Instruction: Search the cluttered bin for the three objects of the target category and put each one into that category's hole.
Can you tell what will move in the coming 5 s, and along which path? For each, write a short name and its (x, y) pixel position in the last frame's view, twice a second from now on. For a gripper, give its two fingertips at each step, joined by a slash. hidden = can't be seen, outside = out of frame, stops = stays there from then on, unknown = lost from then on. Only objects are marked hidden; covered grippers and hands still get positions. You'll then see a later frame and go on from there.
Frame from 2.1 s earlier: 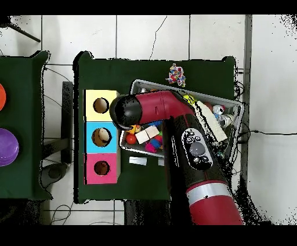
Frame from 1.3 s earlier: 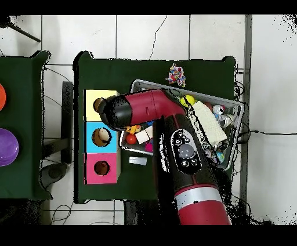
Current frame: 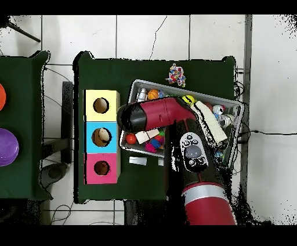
gripper: (142, 109)/(150, 113) (145, 114)/(153, 117) (147, 120)/(155, 124) (148, 125)/(156, 128) (148, 125)/(156, 129) (148, 125)/(156, 129) (148, 127)/(156, 130) (149, 137)/(157, 140) (147, 144)/(155, 148) (145, 147)/(153, 152) (145, 147)/(153, 151)

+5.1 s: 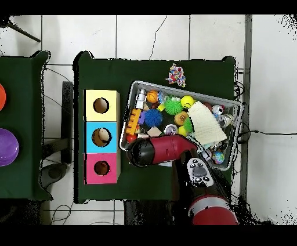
gripper: (145, 147)/(153, 151) (144, 147)/(152, 151) (142, 147)/(150, 151) (141, 153)/(149, 158) (141, 153)/(149, 158) (143, 162)/(151, 166) (145, 157)/(153, 161) (149, 135)/(158, 140) (150, 114)/(159, 119) (142, 96)/(152, 100) (140, 89)/(149, 93)

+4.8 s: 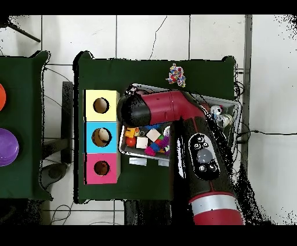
gripper: (140, 89)/(149, 94) (137, 93)/(146, 97) (133, 101)/(142, 104) (137, 106)/(145, 109) (143, 106)/(151, 110) (144, 109)/(152, 112) (145, 111)/(152, 114) (147, 115)/(155, 119) (149, 119)/(157, 123) (148, 125)/(156, 129) (149, 139)/(157, 143)

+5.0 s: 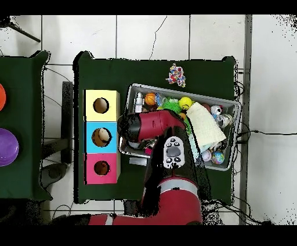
gripper: (149, 141)/(157, 145) (146, 137)/(154, 141) (141, 127)/(149, 131) (141, 127)/(149, 131) (141, 125)/(148, 129) (141, 124)/(148, 129) (136, 124)/(143, 129) (132, 126)/(139, 130) (132, 126)/(139, 130) (132, 126)/(140, 130) (134, 126)/(135, 127)

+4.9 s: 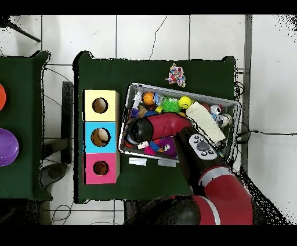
orange and purple toy block: (131, 121) (131, 120) (129, 119) (123, 114) (121, 107) (128, 102) (151, 100) (172, 102) (174, 105) (172, 108) (172, 110)
gripper: (132, 126)/(139, 129) (134, 126)/(134, 126) (134, 126)/(134, 126) (130, 121)/(130, 121) (131, 114)/(131, 114) (137, 108)/(137, 108) (154, 105)/(154, 105) (176, 106)/(176, 106) (179, 106)/(179, 106) (175, 108)/(175, 108) (177, 112)/(177, 112)

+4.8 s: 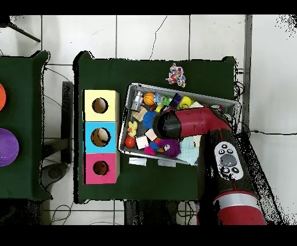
gripper: (176, 112)/(176, 112) (177, 113)/(181, 115) (178, 115)/(186, 119) (178, 116)/(186, 121) (170, 115)/(178, 120) (152, 118)/(161, 123) (135, 122)/(143, 126) (130, 124)/(138, 127) (135, 131)/(143, 135) (132, 131)/(140, 135) (133, 130)/(140, 134)

